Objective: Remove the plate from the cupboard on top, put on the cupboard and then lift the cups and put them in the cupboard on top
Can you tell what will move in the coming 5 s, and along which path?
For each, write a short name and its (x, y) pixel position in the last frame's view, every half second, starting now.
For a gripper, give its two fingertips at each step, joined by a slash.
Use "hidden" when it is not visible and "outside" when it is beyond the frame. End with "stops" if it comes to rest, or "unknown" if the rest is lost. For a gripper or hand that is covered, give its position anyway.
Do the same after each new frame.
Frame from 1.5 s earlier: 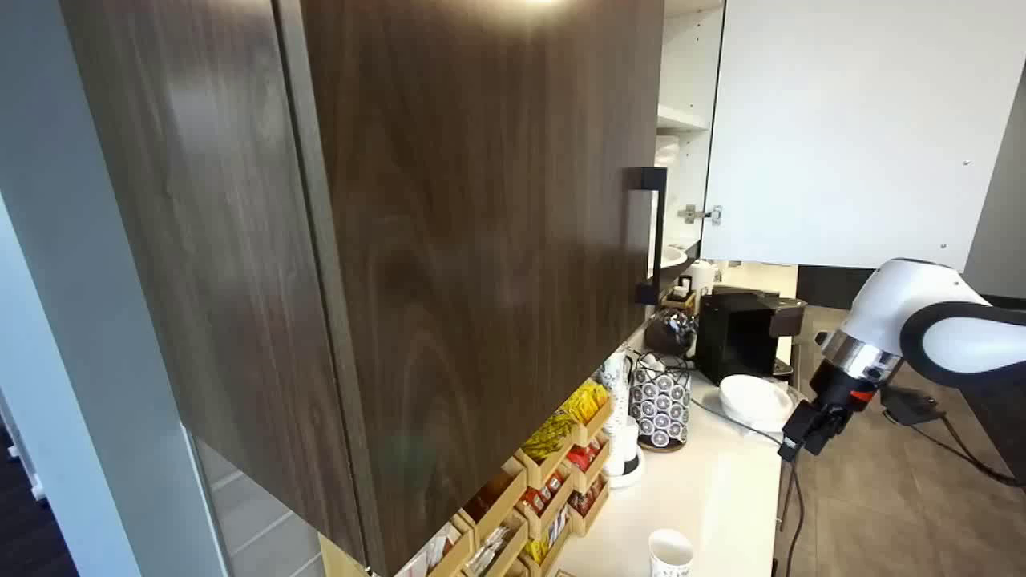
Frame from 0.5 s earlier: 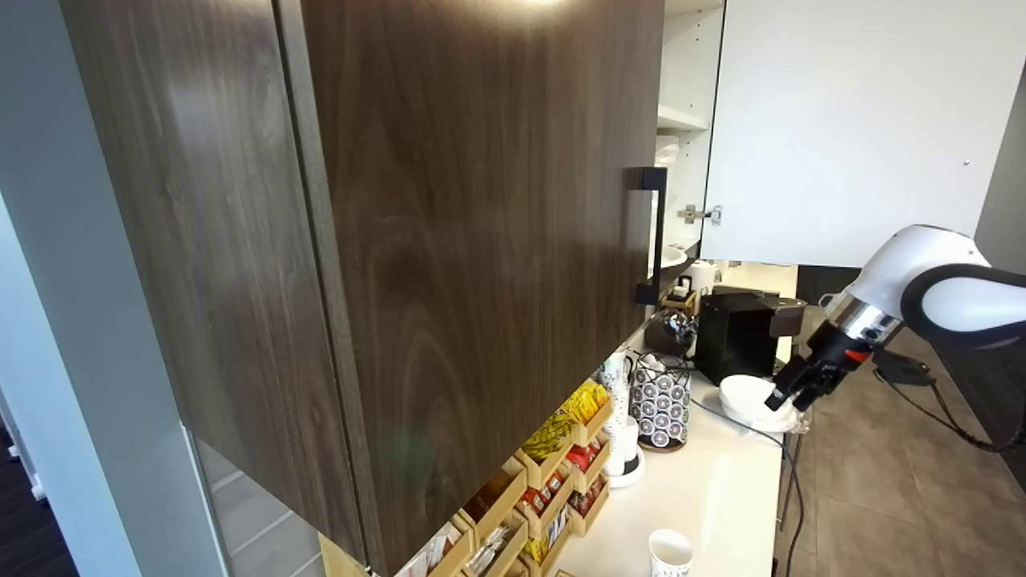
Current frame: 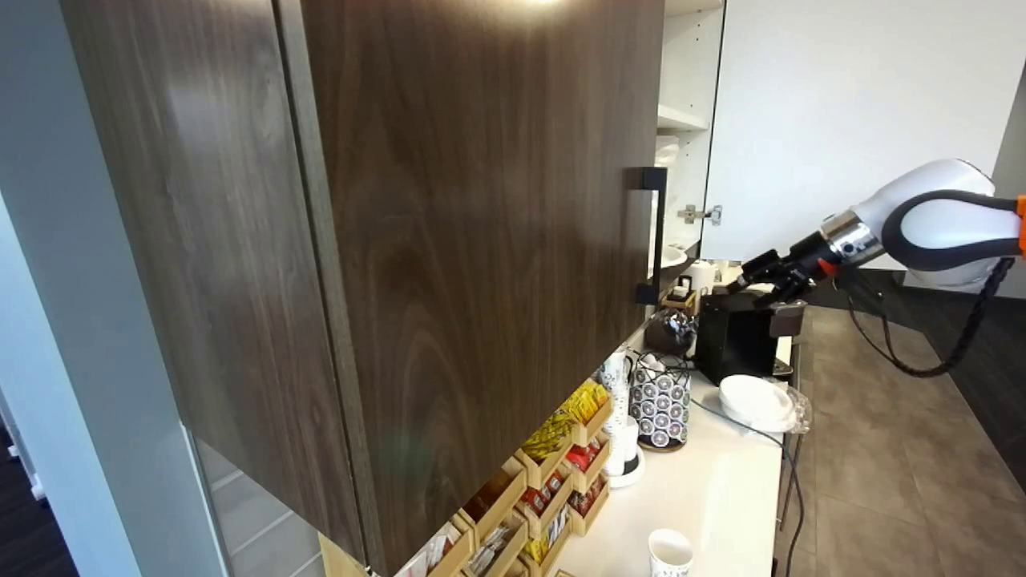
white plate: (640, 255) (640, 255) (640, 255) (640, 255) (640, 255) (640, 254) (641, 251) (654, 235) (683, 226) (736, 259) (772, 302)
gripper: (753, 306)/(729, 293) (719, 274)/(695, 258) (719, 263)/(696, 242) (712, 266)/(688, 243) (700, 265)/(678, 241) (683, 266)/(673, 254) (681, 258)/(678, 255) (689, 241)/(689, 240) (721, 224)/(720, 222) (783, 251)/(782, 249) (803, 286)/(802, 284)

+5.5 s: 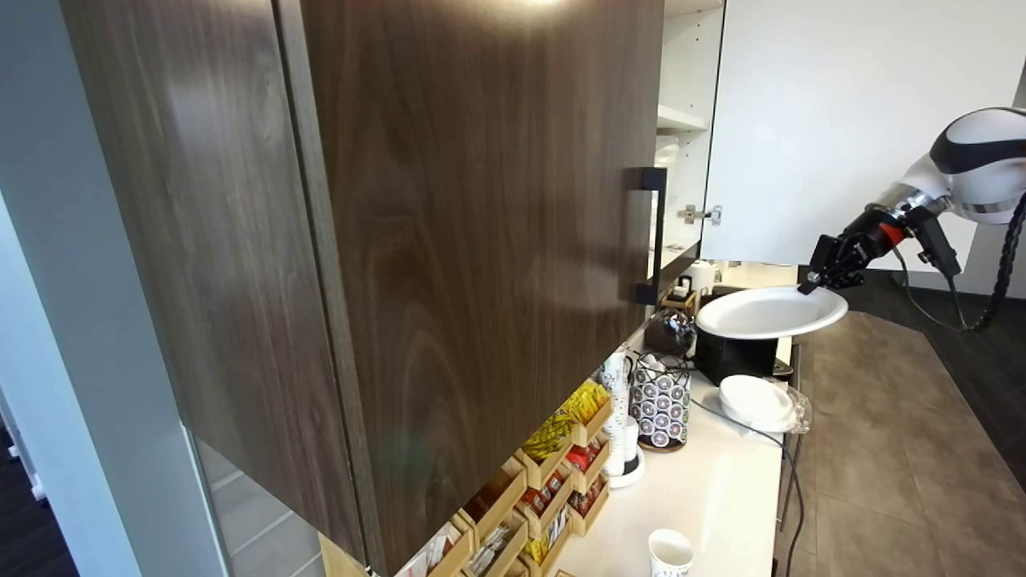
white plate: (771, 311) (774, 396) (762, 446) (751, 464) (747, 467) (736, 474) (727, 489) (720, 495) (715, 508) (702, 519) (701, 518)
gripper: (803, 298)/(802, 297) (806, 381)/(805, 380) (790, 420)/(789, 419) (782, 441)/(781, 440) (781, 441)/(780, 440) (767, 452)/(765, 451) (758, 469)/(757, 469) (750, 475)/(749, 475) (747, 484)/(743, 483) (756, 461)/(735, 456) (740, 464)/(713, 463)

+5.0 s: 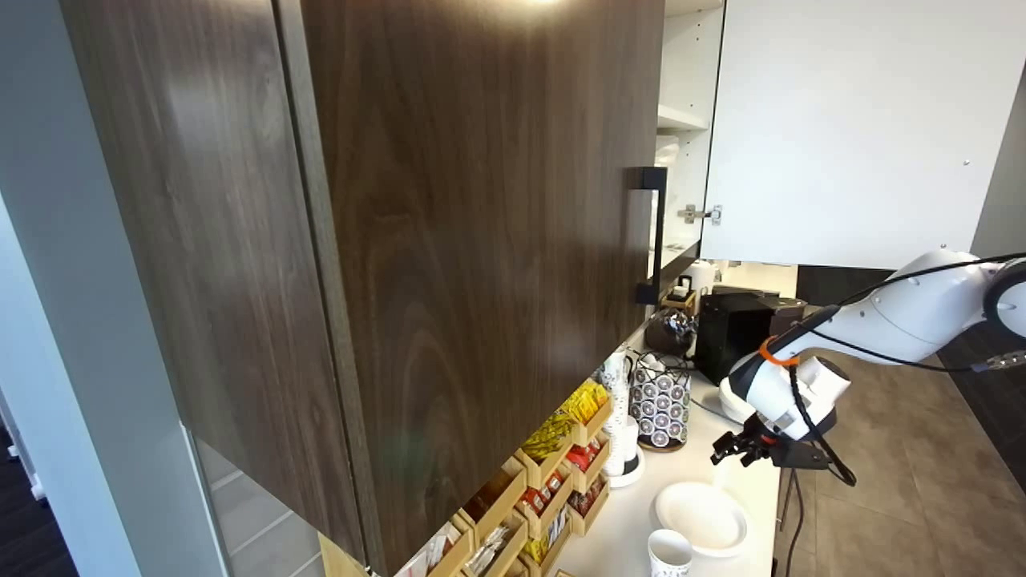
patterned white paper cups: (669, 559) (669, 559) (669, 559) (669, 559) (669, 559) (670, 546) (674, 507) (678, 467) (686, 436) (685, 410) (687, 371)
gripper: (740, 464)/(713, 463) (716, 498)/(694, 508) (710, 520)/(690, 535) (709, 530)/(689, 544) (700, 535)/(680, 547) (691, 544)/(683, 548) (686, 534)/(685, 534) (688, 473)/(686, 473) (710, 419)/(709, 418) (708, 418)/(707, 418) (703, 359)/(702, 359)

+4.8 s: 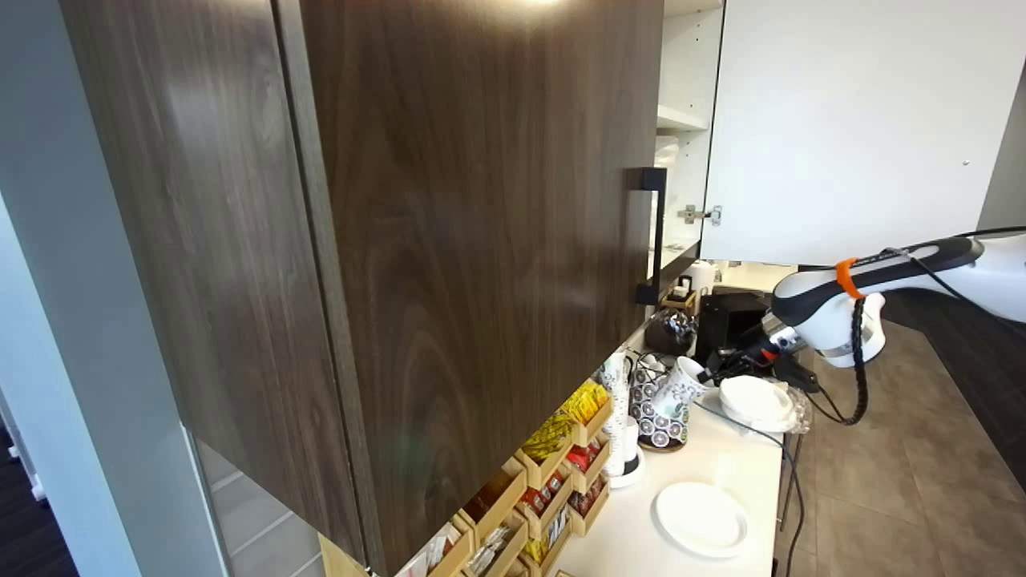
patterned white paper cups: (680, 388) (697, 348) (720, 334) (719, 320) (700, 271) (681, 233) (665, 237) (653, 235) stops
gripper: (701, 381)/(700, 381) (717, 339)/(716, 338) (741, 320)/(740, 319) (738, 306)/(737, 305) (726, 235)/(725, 235) (696, 219)/(695, 219) (678, 223)/(676, 223) (666, 222)/(661, 221) (669, 218)/(647, 211) (678, 183)/(653, 173) (705, 162)/(686, 153)

